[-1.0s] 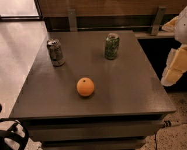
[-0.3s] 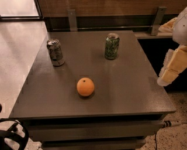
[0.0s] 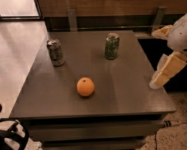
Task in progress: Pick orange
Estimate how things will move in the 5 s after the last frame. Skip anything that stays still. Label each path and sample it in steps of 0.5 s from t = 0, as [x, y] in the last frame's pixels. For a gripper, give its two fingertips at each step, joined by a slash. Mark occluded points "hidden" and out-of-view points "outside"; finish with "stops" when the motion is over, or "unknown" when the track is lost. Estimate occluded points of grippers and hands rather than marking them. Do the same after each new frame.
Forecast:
robot gripper: [152, 86]/[152, 34] [133, 90]/[137, 41] [118, 94]/[124, 47] [108, 97]/[115, 53] [103, 99]/[110, 56] [97, 101]/[105, 60] [94, 103]/[102, 63] [91, 104]/[99, 65] [88, 106]/[95, 65] [84, 105]/[90, 68] [80, 98]/[85, 73]

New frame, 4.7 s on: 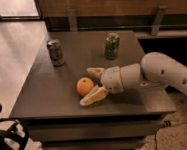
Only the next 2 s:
orange: [86, 87] [85, 85] [85, 85] [84, 83] [84, 77]
robot gripper: [82, 103]/[87, 70] [80, 96]/[85, 74] [78, 93]/[83, 76] [78, 92]/[82, 74] [78, 86]/[82, 68]

